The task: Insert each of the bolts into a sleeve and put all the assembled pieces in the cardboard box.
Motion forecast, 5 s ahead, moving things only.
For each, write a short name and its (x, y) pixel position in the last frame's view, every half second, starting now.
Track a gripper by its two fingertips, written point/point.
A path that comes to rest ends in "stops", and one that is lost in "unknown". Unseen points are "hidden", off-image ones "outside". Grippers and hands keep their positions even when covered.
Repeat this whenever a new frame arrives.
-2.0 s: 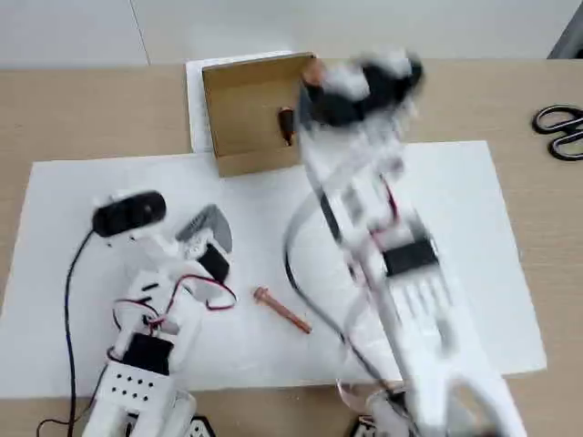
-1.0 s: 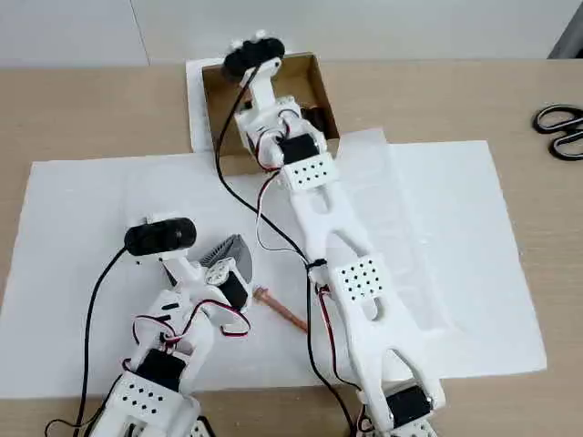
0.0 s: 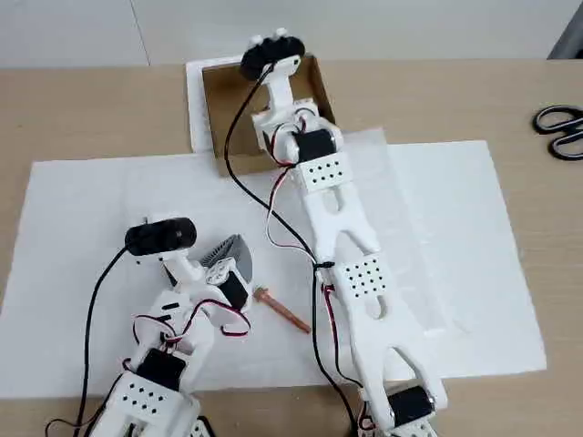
left gripper: (234, 236)/(240, 235) (197, 232)/(204, 231) (159, 244)/(166, 241) (153, 247)/(159, 244) (33, 295)/(39, 290) (16, 309)/(23, 304) (16, 308)/(22, 304) (17, 306)/(24, 302) (26, 299)/(32, 294) (29, 295)/(36, 291) (34, 291)/(40, 287)
right gripper: (264, 122)/(287, 116) (290, 121)/(315, 117) (268, 174)/(291, 166) (264, 200)/(288, 189) (174, 255)/(195, 238) (158, 268)/(179, 250) (165, 266)/(186, 248) (170, 265)/(190, 248) (166, 266)/(183, 252) stops

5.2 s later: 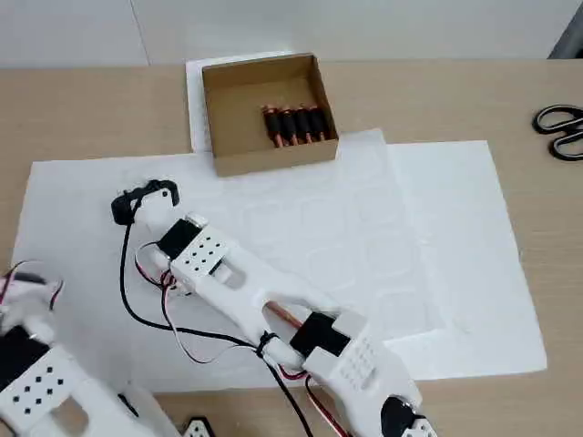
copper bolt: (281, 310) hidden (281, 310) (281, 310) (281, 310) (281, 310) (281, 310) (265, 241) (248, 171) (242, 118) (274, 133)
black sleeve: hidden hidden hidden hidden hidden hidden hidden hidden hidden (332, 192) (337, 203)
left gripper: (36, 289)/(43, 284) (103, 245)/(110, 241) (169, 258)/(179, 255) (228, 278)/(241, 274) (232, 291)/(246, 280) (251, 303)/(265, 287) (261, 303)/(271, 291) (249, 235)/(264, 226) (237, 167)/(256, 160) (234, 115)/(256, 111) (267, 128)/(289, 126)
right gripper: (170, 265)/(183, 253) (252, 209)/(269, 202) (367, 175)/(387, 173) (368, 175)/(388, 173) (366, 175)/(386, 173) (366, 175)/(386, 173) (366, 175)/(386, 173) (350, 182)/(370, 179) (333, 190)/(354, 185) (321, 198)/(343, 192) (327, 208)/(348, 202)

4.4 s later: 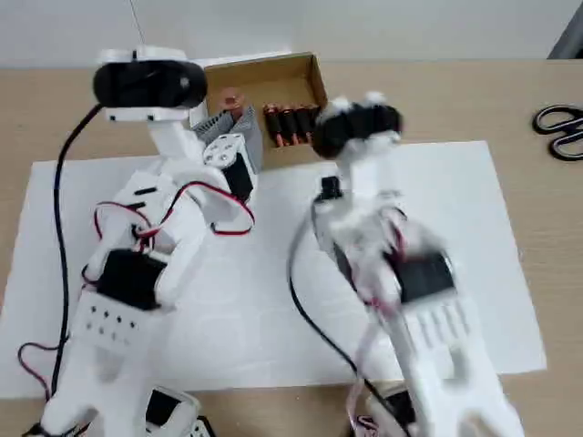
copper bolt: (235, 115) (268, 130) (301, 144) (333, 159) (339, 178) (343, 193) hidden hidden (349, 218) hidden (271, 76)
black sleeve: (331, 189) (336, 201) (342, 212) (347, 224) hidden hidden hidden hidden (345, 199) (318, 105) (270, 74)
left gripper: (228, 112)/(250, 107) (261, 126)/(283, 123) (294, 139)/(316, 139) (327, 153)/(349, 155) (332, 173)/(353, 174) (336, 187)/(359, 189) (338, 179)/(369, 181) (319, 149)/(357, 149) (243, 86)/(274, 79) (264, 222)/(273, 221) (278, 269)/(285, 269)
right gripper: (320, 196)/(342, 189) (326, 206)/(347, 200) (332, 217)/(353, 211) (338, 228)/(358, 222) (338, 228)/(358, 223) (338, 229)/(358, 223) (338, 230)/(358, 224) (338, 229)/(358, 223) (334, 203)/(356, 197) (308, 111)/(329, 105) (261, 79)/(280, 73)

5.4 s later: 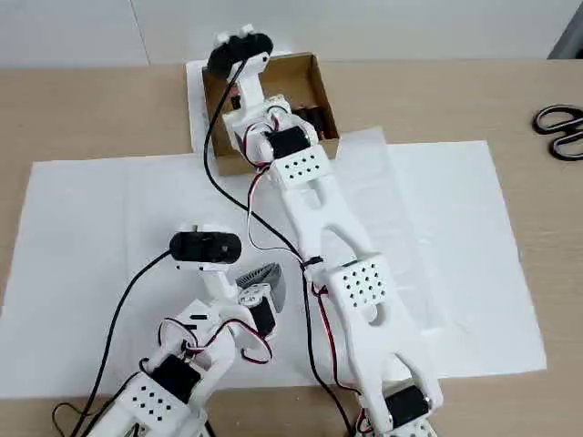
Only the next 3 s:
copper bolt: (243, 117) hidden hidden hidden (261, 128) stops
black sleeve: (242, 115) hidden hidden hidden (261, 126) stops
left gripper: (272, 265)/(279, 264) (268, 264)/(274, 263) (263, 262)/(270, 261) (227, 249)/(233, 249) (169, 232)/(175, 232) (166, 232)/(172, 232) (165, 230)/(172, 230)
right gripper: (235, 118)/(252, 112) (239, 123)/(259, 116) (243, 127)/(266, 120) (273, 149)/(298, 141) (336, 222)/(363, 214) (367, 276)/(420, 277) (398, 266)/(434, 267)

